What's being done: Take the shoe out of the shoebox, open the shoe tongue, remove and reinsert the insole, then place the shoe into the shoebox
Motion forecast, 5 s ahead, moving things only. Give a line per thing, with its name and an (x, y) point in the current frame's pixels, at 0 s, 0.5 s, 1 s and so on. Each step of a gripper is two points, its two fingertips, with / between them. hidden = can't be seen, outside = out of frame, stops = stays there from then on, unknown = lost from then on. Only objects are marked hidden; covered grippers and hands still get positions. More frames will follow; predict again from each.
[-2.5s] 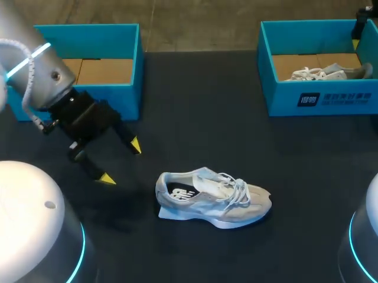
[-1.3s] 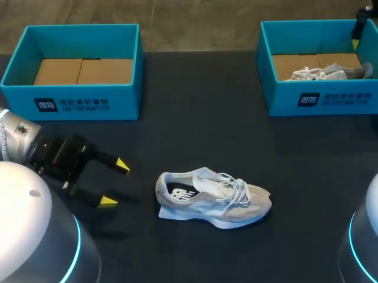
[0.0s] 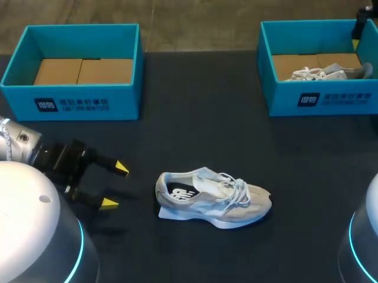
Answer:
robot's left gripper: (126, 176)/(117, 204) (126, 178)/(118, 206) (134, 181)/(127, 208) (142, 180)/(137, 207) (150, 180)/(145, 206) (157, 180)/(152, 206) (160, 181)/(156, 207) (165, 184)/(160, 210) (173, 185)/(168, 211) (178, 185)/(175, 211) (182, 186)/(178, 212)

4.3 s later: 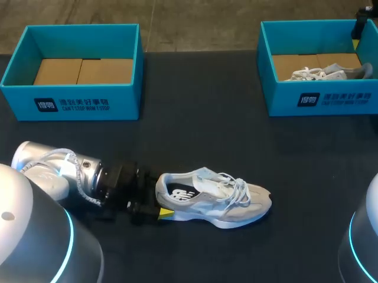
robot's right gripper: (356, 49)/outside (356, 49)/outside (356, 49)/outside (356, 49)/outside (347, 40)/outside (327, 49)/(360, 53) (322, 56)/(355, 62) (304, 66)/(337, 71) (281, 91)/(315, 97) (267, 112)/(301, 118) (264, 116)/(299, 122)

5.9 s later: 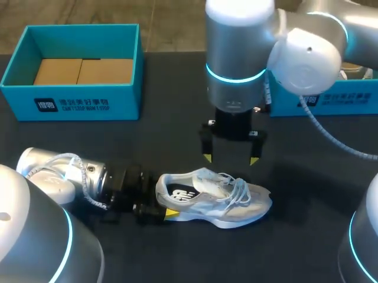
robot's right gripper: (212, 160)/(248, 162) (203, 164)/(238, 167) (193, 176)/(228, 175) (182, 184)/(217, 180) (183, 190)/(215, 183) (190, 190)/(212, 184) (193, 188)/(208, 184) (206, 184)/(207, 184) (227, 179)/(228, 179) (255, 178)/(256, 178) (265, 185)/(266, 185)

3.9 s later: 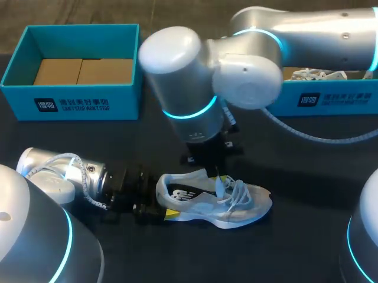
robot's right gripper: (222, 180)/(223, 180) (251, 177)/(252, 178) (264, 184)/(265, 184) (266, 184)/(269, 187) (249, 168)/(277, 184) (226, 160)/(250, 167) (215, 163)/(216, 163) (208, 163)/(208, 163) (195, 166)/(195, 166) (197, 167)/(197, 167) (193, 175)/(193, 175)

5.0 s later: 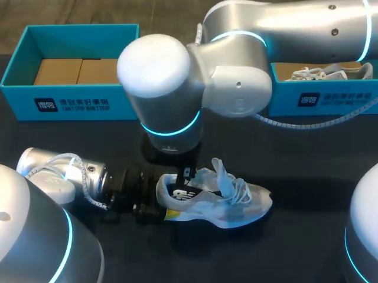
robot's right gripper: (193, 175)/(193, 175) (201, 180)/(201, 180) (200, 184)/(200, 184) (206, 189)/(206, 189) (214, 195)/(216, 187) (214, 198)/(216, 189) (217, 206)/(217, 202) (216, 207)/(216, 206) (217, 203)/(217, 203) (220, 199)/(221, 199) (217, 197)/(218, 194)

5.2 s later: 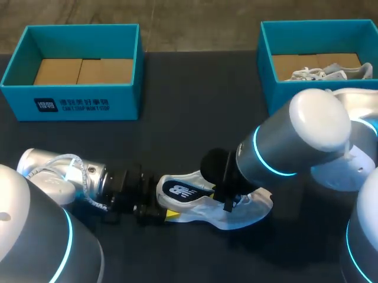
black insole with white logo: (209, 198) (208, 198) (208, 198) (208, 198) (208, 198) (207, 197) (205, 196) (204, 195) (204, 195) (203, 195) (201, 190)
robot's right gripper: (214, 197)/(215, 191) (208, 192)/(211, 181) (204, 192)/(205, 181) (197, 192)/(198, 181) (197, 196)/(199, 187) (194, 190)/(194, 189) (191, 187)/(191, 187) (192, 192)/(192, 187) (191, 193)/(191, 186) (188, 192)/(188, 191) (186, 181)/(186, 180)

